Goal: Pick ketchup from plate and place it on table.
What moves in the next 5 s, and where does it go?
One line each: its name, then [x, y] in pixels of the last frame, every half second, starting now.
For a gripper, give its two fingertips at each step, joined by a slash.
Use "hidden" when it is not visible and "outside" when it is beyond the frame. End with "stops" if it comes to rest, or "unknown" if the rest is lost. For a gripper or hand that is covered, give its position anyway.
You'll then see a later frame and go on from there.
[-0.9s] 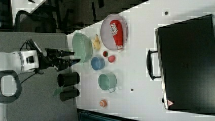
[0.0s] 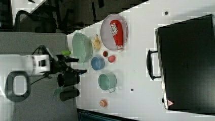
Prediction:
red ketchup bottle: [117, 34] [117, 34] [117, 34] [117, 34] [117, 34] [116, 34] [116, 33] [111, 35] [96, 44] [91, 51] [106, 58]
black two-finger gripper: [79, 60]/[87, 71] [92, 57]/[97, 62] [104, 53]/[108, 53] [112, 46]/[116, 46] [117, 40]/[121, 40] [118, 36]/[123, 36] [117, 34]/[121, 34] [112, 35]/[116, 34] [98, 43]/[101, 43] [93, 51]/[96, 51] [106, 59]/[110, 58]

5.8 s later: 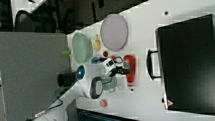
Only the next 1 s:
black two-finger gripper: [128, 71]/[132, 71] [106, 64]/[114, 69] [93, 59]/[102, 68]

